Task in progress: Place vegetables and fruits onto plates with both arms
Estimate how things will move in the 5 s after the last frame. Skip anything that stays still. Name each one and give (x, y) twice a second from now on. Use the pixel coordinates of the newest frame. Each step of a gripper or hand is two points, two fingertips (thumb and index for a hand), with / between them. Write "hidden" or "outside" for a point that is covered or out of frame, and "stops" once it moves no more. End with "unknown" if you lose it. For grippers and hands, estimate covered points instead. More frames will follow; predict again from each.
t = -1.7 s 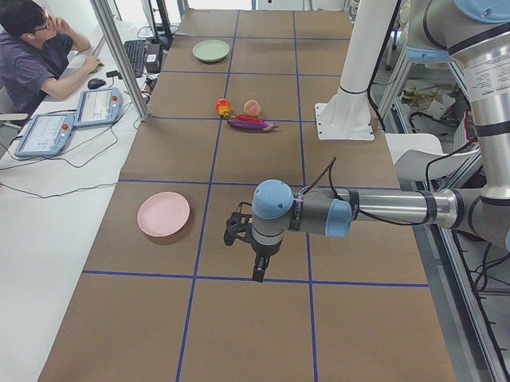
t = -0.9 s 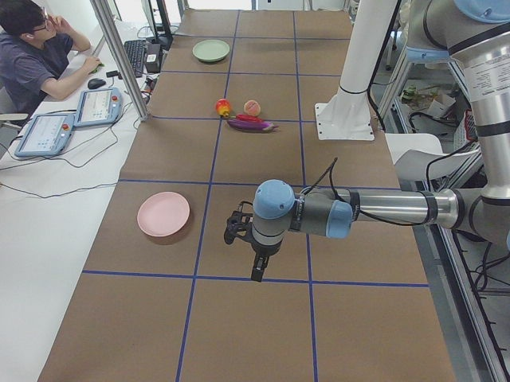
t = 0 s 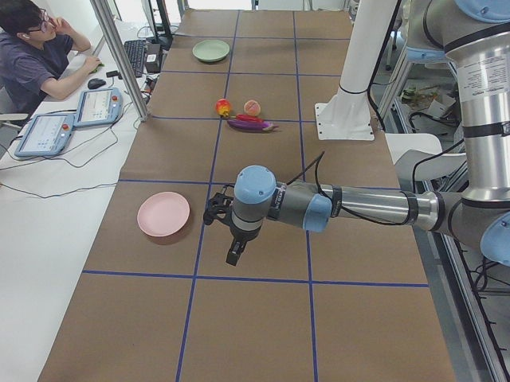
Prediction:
pink-yellow peach: (252, 108) (252, 108) (252, 108) (252, 108) (252, 108) (252, 108) (252, 108) (252, 108) (249, 107) (244, 103) (236, 94)
robot's left gripper: (234, 261)/(246, 235) (226, 255)/(238, 230) (225, 254)/(236, 228) (226, 256)/(237, 230) stops
robot's right gripper: (257, 8)/(256, 3) (250, 16)/(250, 12) (246, 36)/(248, 31) (250, 63)/(253, 57) (250, 87)/(254, 79) (249, 102)/(253, 92) (250, 108)/(253, 98) (251, 113)/(253, 101) (252, 116)/(255, 104) (251, 113)/(252, 104) (239, 101)/(241, 92)

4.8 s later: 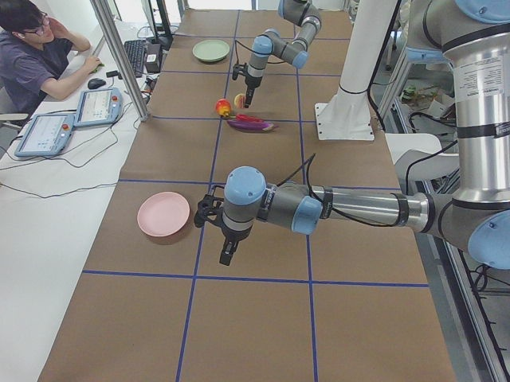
pink-yellow peach: (241, 101) (228, 82) (215, 63) (203, 45) (207, 43) (213, 42) stops
robot's right gripper: (245, 108)/(247, 99) (227, 85)/(227, 77) (213, 59)/(212, 53) (209, 49)/(207, 44) (214, 45)/(211, 41) (214, 43)/(211, 37) (211, 53)/(212, 48) (219, 87)/(223, 78) (226, 105)/(230, 94) (223, 108)/(226, 96) (219, 111)/(221, 100)

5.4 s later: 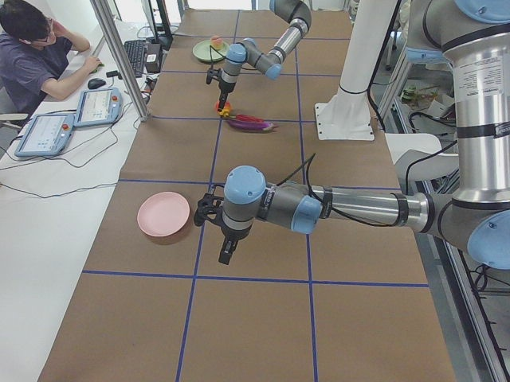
red-yellow pomegranate: (223, 107) (216, 90) (209, 74) (202, 57) (203, 52) (204, 48) (200, 45) stops
human hand on the left: (53, 31)/(49, 22) (51, 24)/(46, 16) (49, 17)/(44, 9) (47, 10)/(41, 2) (47, 8)/(41, 2) (48, 9)/(41, 4) (53, 25)/(45, 17) stops
robot's left gripper: (226, 259)/(237, 233) (226, 259)/(237, 233) (226, 259)/(237, 233) (226, 258)/(236, 232) (226, 259)/(237, 233) (226, 258)/(237, 232) (215, 243)/(226, 218) (209, 204)/(218, 183) (218, 171)/(227, 153) (230, 147)/(235, 132) (236, 129)/(239, 116)
robot's right gripper: (219, 112)/(222, 101) (217, 109)/(219, 100) (204, 86)/(205, 78) (201, 60)/(199, 53) (206, 52)/(204, 46) (205, 50)/(204, 43) (208, 50)/(208, 44) (213, 49)/(214, 43) (228, 38)/(228, 31) (251, 21)/(248, 15) (263, 6)/outside

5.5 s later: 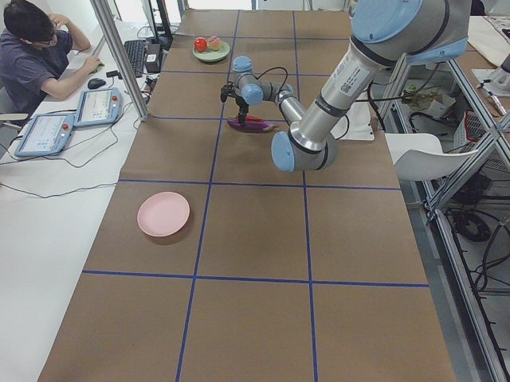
purple eggplant: (251, 126) (251, 126) (251, 125) (250, 123) (249, 120) (233, 115) (208, 142) (182, 176) (167, 201) (161, 220) (161, 224)
red chili pepper: (249, 119) (249, 119) (248, 118) (247, 116) (246, 114) (230, 109) (205, 135) (178, 167) (169, 187) (171, 199) (171, 202)
robot's left gripper: (242, 127)/(246, 114) (245, 128)/(249, 116) (246, 131)/(249, 119) (246, 131)/(249, 120) (244, 126)/(247, 116) (231, 121)/(233, 111) (204, 135)/(210, 125) (166, 175)/(176, 165) (151, 210)/(163, 199) (153, 214)/(167, 200) (156, 203)/(171, 186)

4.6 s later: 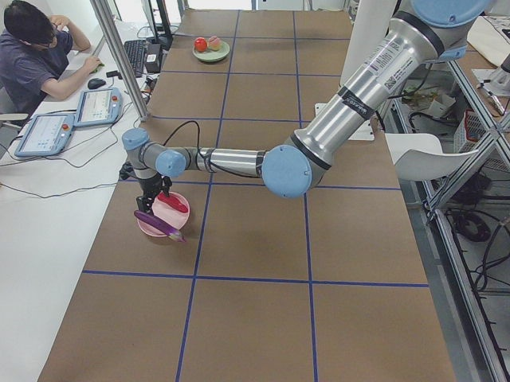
robot's left gripper: (153, 214)/(168, 198) (159, 197)/(173, 180) (183, 204)/(196, 184) (220, 256)/(228, 230) (249, 292)/(256, 262) (257, 296)/(263, 266) (260, 297)/(267, 267) (261, 297)/(267, 267) (266, 301)/(271, 271) stops

